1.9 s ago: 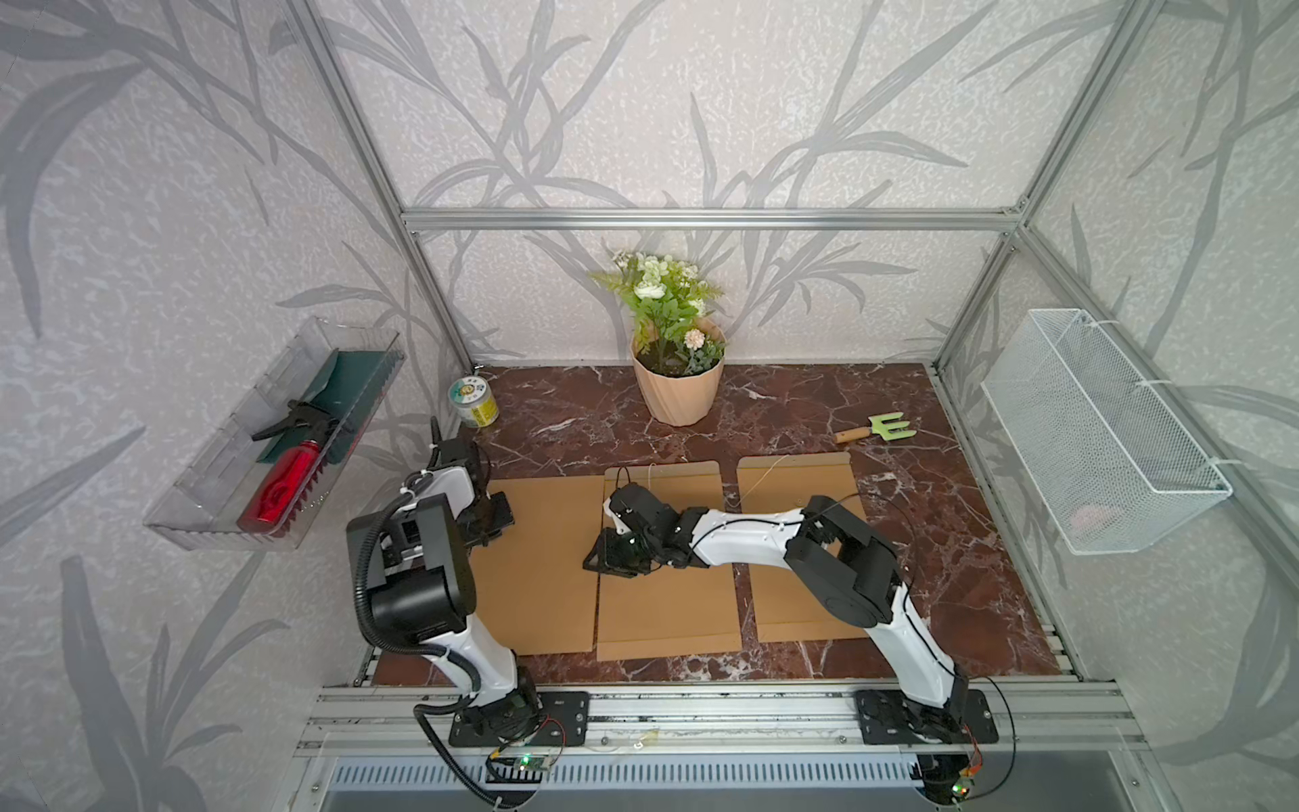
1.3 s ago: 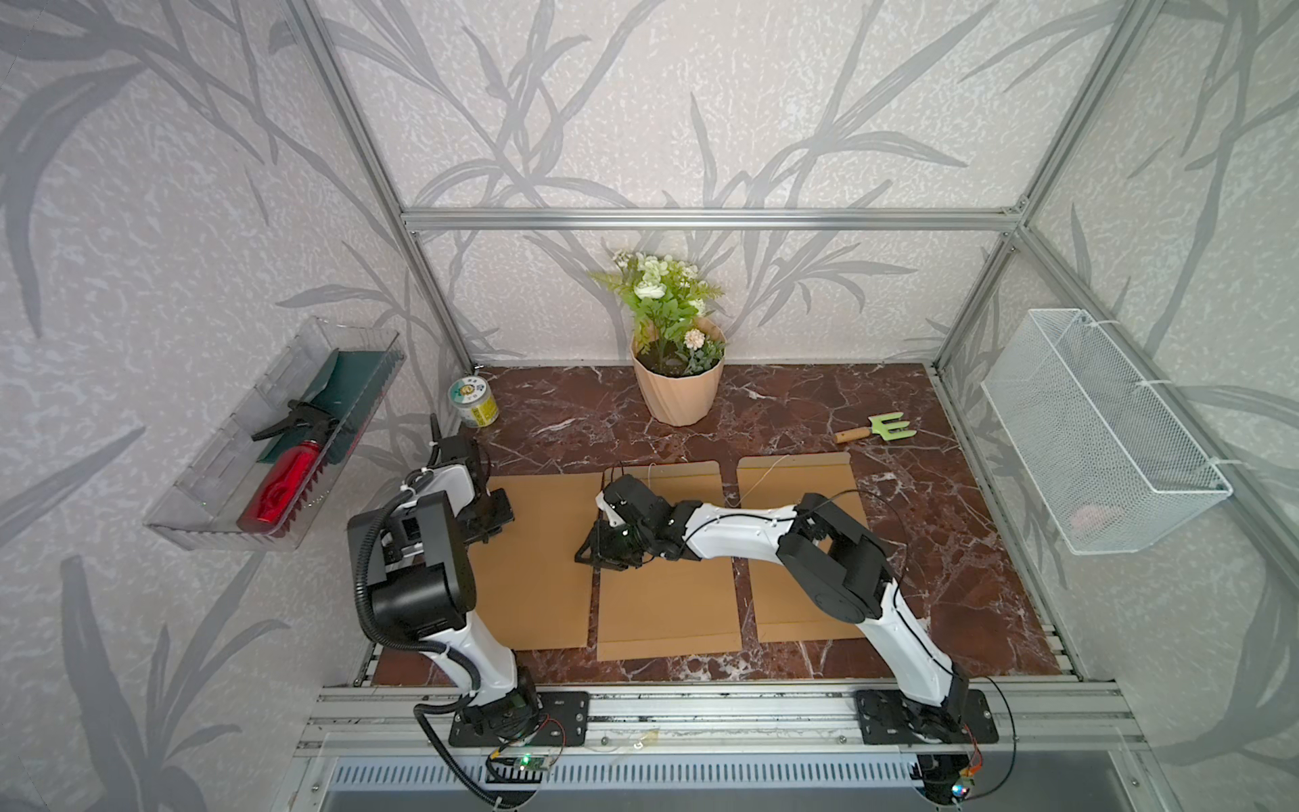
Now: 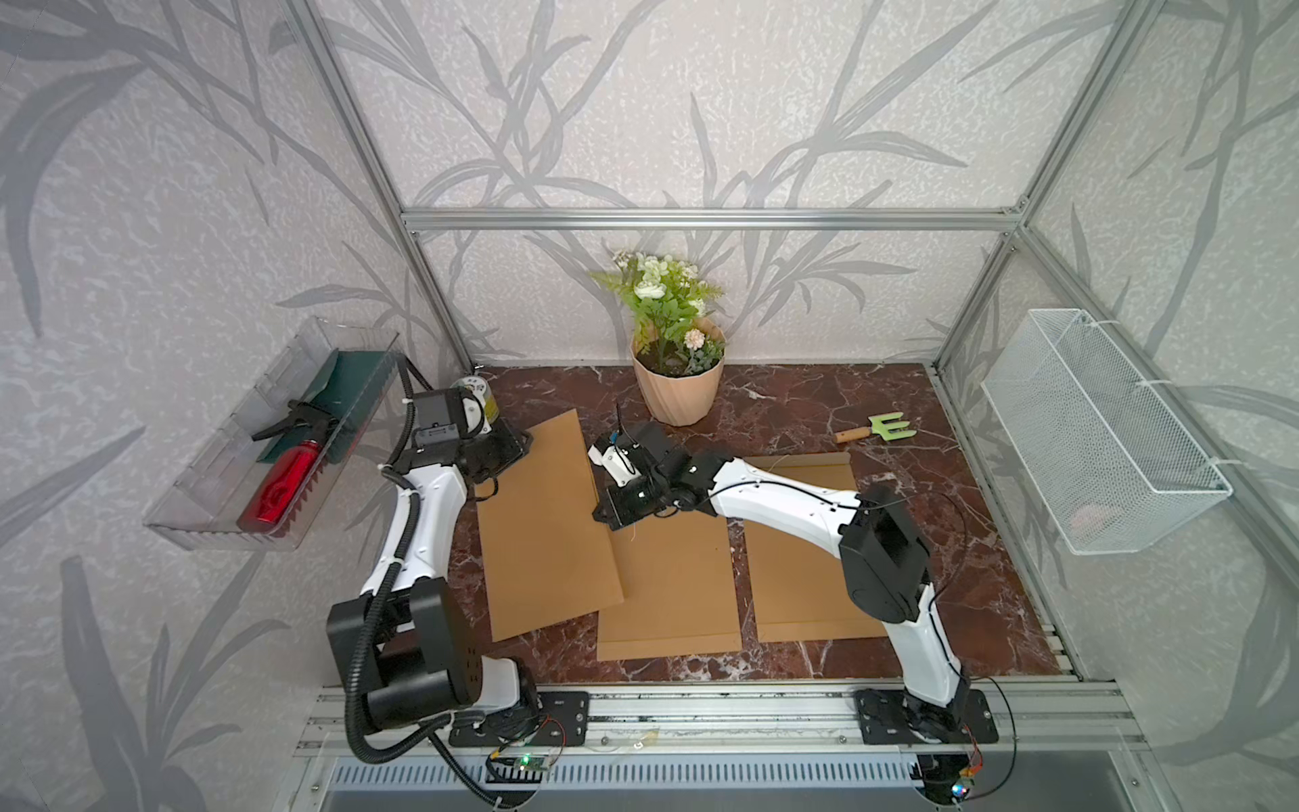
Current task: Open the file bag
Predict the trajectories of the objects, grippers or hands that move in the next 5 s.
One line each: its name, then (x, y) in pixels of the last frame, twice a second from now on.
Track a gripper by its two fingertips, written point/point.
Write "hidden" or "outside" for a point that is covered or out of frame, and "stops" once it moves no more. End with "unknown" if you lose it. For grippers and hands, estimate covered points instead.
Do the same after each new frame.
brown file bag with string closure: (546, 524) (564, 522) (583, 516) (596, 517) (600, 514) (602, 511) (605, 505) (612, 501) (604, 488) (596, 447) (593, 424)
robot's left gripper: (517, 447)/(531, 437) (551, 394)/(569, 385) (581, 387)/(605, 382) (579, 394)/(607, 390) (569, 391)/(598, 386) (569, 392)/(597, 386) (571, 393)/(596, 387) (580, 389)/(582, 389) (572, 374)/(573, 373) (574, 349)/(575, 349) (583, 350)/(584, 351)
robot's right gripper: (593, 516)/(594, 516) (610, 512)/(611, 512) (624, 487)/(624, 487) (633, 488)/(633, 487) (634, 482)/(635, 482) (636, 481)/(636, 480) (636, 477)/(637, 476) (633, 473)/(634, 472) (634, 490)/(650, 476) (685, 453)/(705, 445) (703, 423)/(719, 419)

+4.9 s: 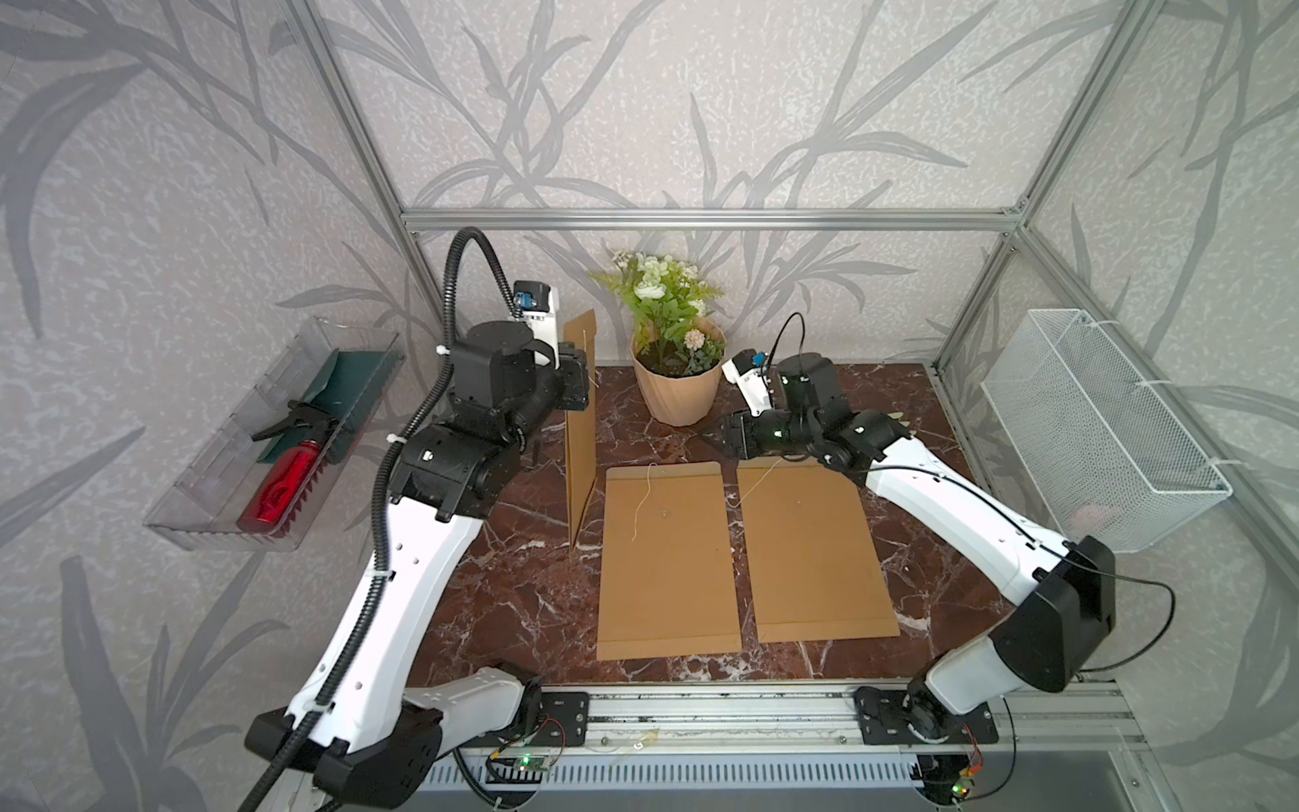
brown file bag with string closure: (581, 424) (641, 422) (682, 418) (698, 410) (717, 410) (728, 410) (737, 403) (740, 391) (739, 390) (739, 388) (708, 371)
robot's left gripper: (573, 347)/(574, 348) (628, 360)/(630, 361) (656, 366)/(657, 367) (663, 358)/(663, 359) (670, 357)/(671, 358) (676, 353)/(677, 354) (676, 348)/(677, 351) (673, 347)/(683, 361) (687, 332)/(695, 343) (692, 333)/(692, 334) (676, 326)/(677, 327)
robot's right gripper: (699, 432)/(716, 427) (722, 392)/(735, 386) (755, 378)/(768, 367) (771, 374)/(777, 360) (776, 375)/(778, 357) (785, 364)/(780, 349) (784, 358)/(784, 358) (791, 346)/(791, 346) (792, 348)/(792, 347) (795, 349)/(792, 342) (827, 379)/(833, 371)

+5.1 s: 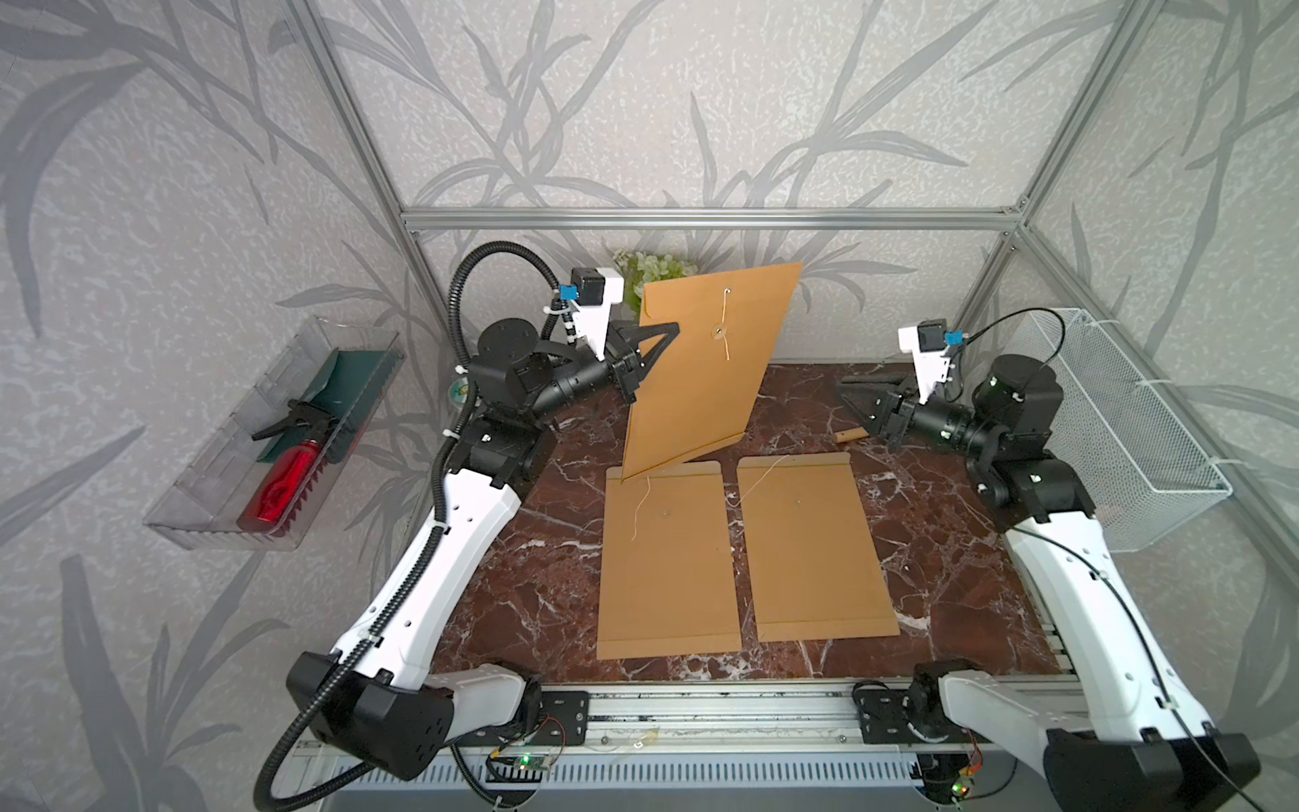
brown file bag with string closure: (702, 367) (712, 394) (718, 396) (720, 408) (718, 408) (717, 406) (717, 410) (717, 418) (719, 419) stops
robot's left gripper: (676, 327)/(677, 328) (698, 350)/(699, 351) (706, 355)/(708, 356) (711, 368)/(712, 369) stops
robot's right gripper: (831, 390)/(840, 383) (784, 420)/(798, 412) (755, 418)/(767, 411) (740, 398)/(752, 392) (736, 394)/(745, 389) (738, 390)/(739, 390) (743, 388)/(743, 387) (751, 374)/(752, 374) (748, 369)/(749, 369) (738, 372)/(739, 371) (727, 377)/(727, 376)

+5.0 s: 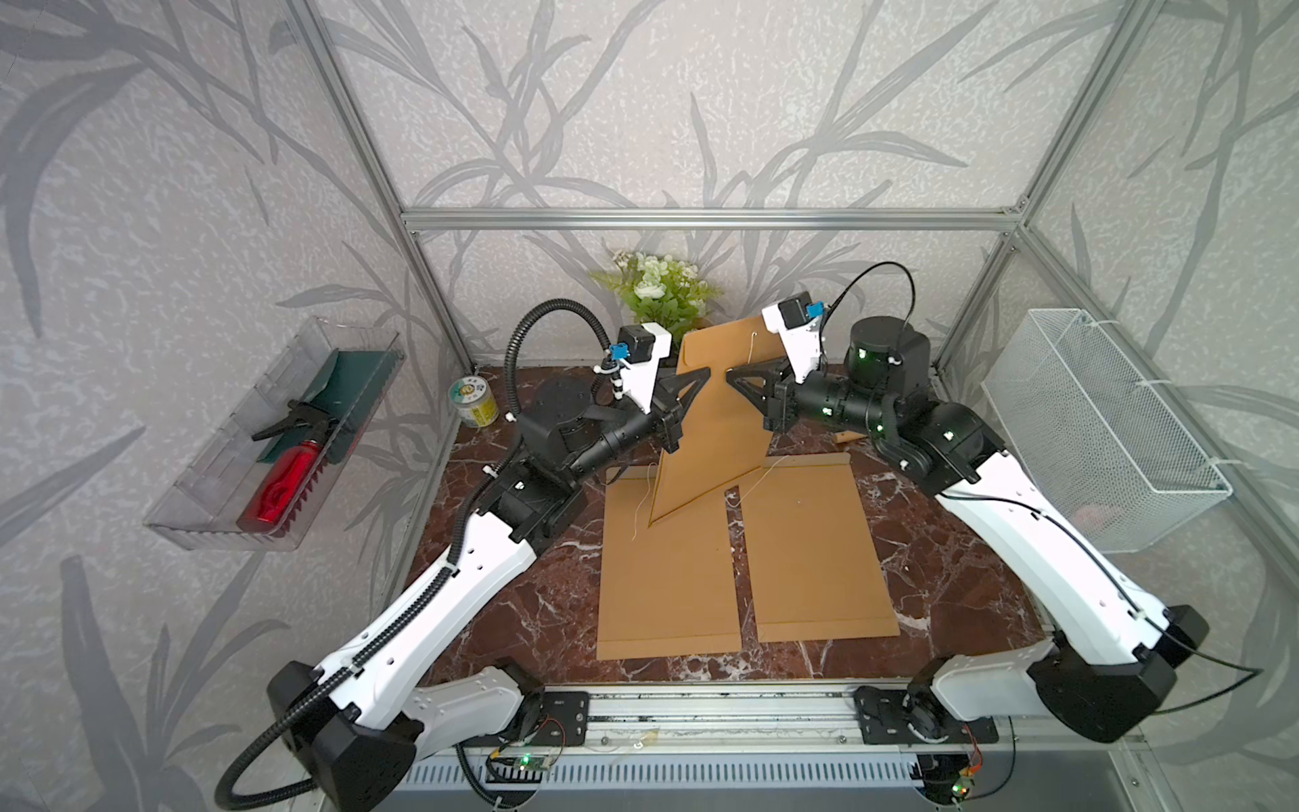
robot's right gripper: (727, 377)/(727, 376) (725, 403)/(726, 402) (732, 401)/(733, 401) (747, 395)/(748, 394) (767, 381)/(768, 380) (772, 363)/(773, 362) (765, 352)/(766, 352) (755, 352)/(756, 351) (743, 358)/(743, 357) (727, 368)/(727, 368) (718, 394)/(719, 393)

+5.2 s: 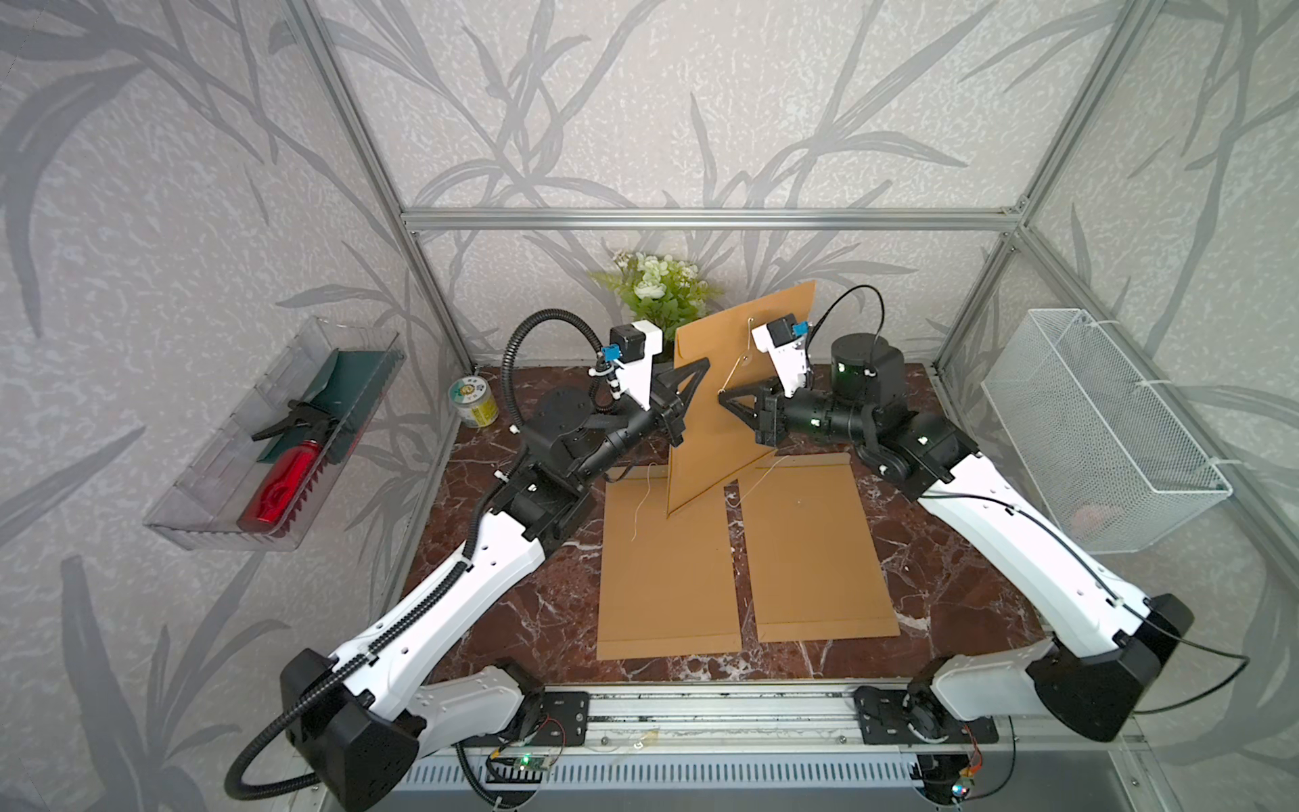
brown file bag with string closure: (735, 394) (732, 391) (729, 390) (727, 388) (724, 386) (722, 389) (721, 399) (723, 411) (727, 417) stops
robot's right gripper: (719, 398)/(720, 398) (718, 406)/(719, 406) (721, 413)/(721, 412) (722, 417)/(722, 417) (746, 411)/(747, 410) (773, 394)/(774, 394) (794, 364)/(795, 364) (794, 347)/(794, 347) (782, 330)/(782, 330) (759, 326)/(759, 326) (729, 336)/(729, 335)

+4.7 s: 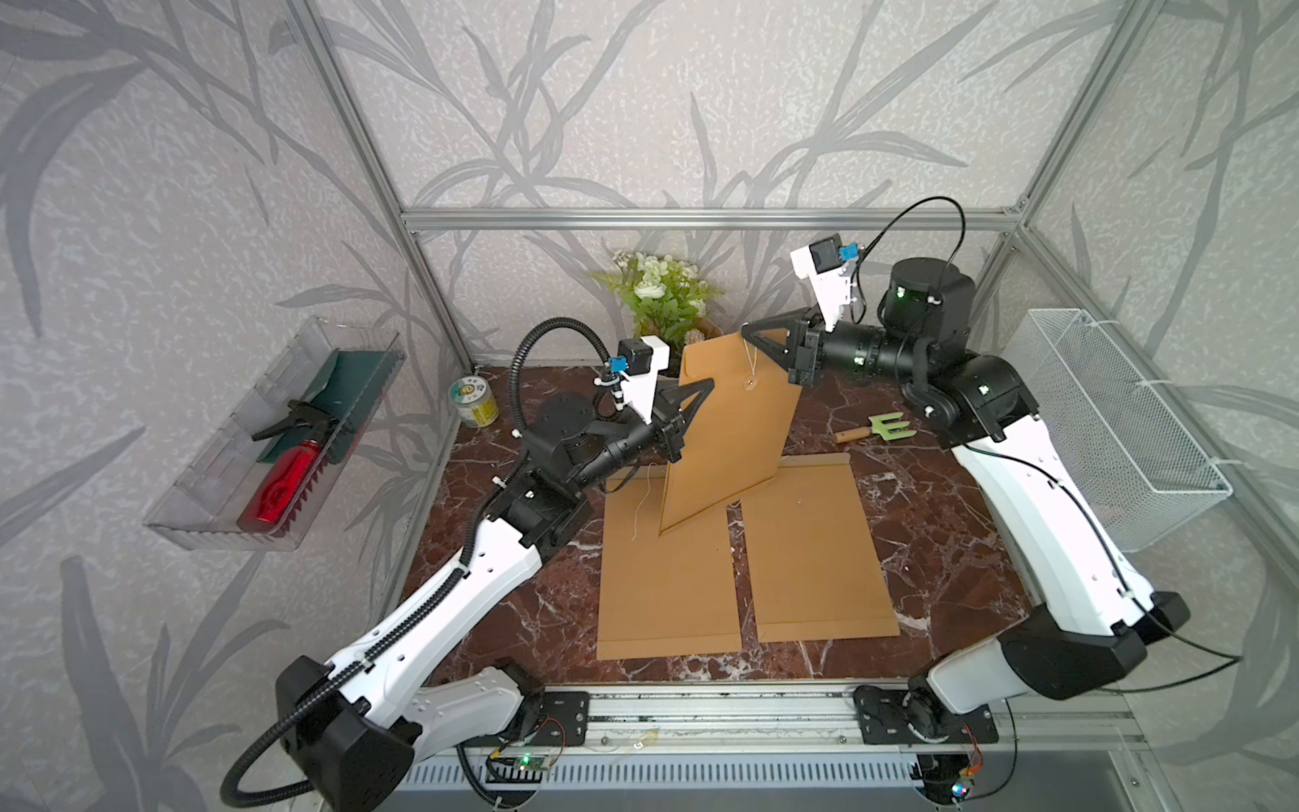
brown file bag with string closure: (733, 420) (735, 416) (733, 405) (731, 389) (728, 375) (727, 368) (722, 367) (718, 378) (716, 395) (709, 408) (702, 408)
robot's left gripper: (711, 382)/(712, 383) (708, 378)/(709, 379) (704, 370)/(705, 371) (697, 359)/(699, 359) (694, 350)/(695, 350) (693, 345)/(694, 346) (687, 343)/(688, 344) (683, 351)/(684, 352) (689, 372)/(690, 373) (687, 382)/(688, 383) (677, 378)/(678, 379)
robot's right gripper: (742, 331)/(743, 331) (723, 340)/(723, 340) (721, 347)/(721, 346) (710, 374)/(711, 374) (711, 422)/(712, 421) (708, 428)/(709, 427) (734, 430)/(735, 430) (793, 404)/(794, 404) (826, 378)/(827, 378) (845, 371)/(846, 371) (840, 384)/(859, 376)

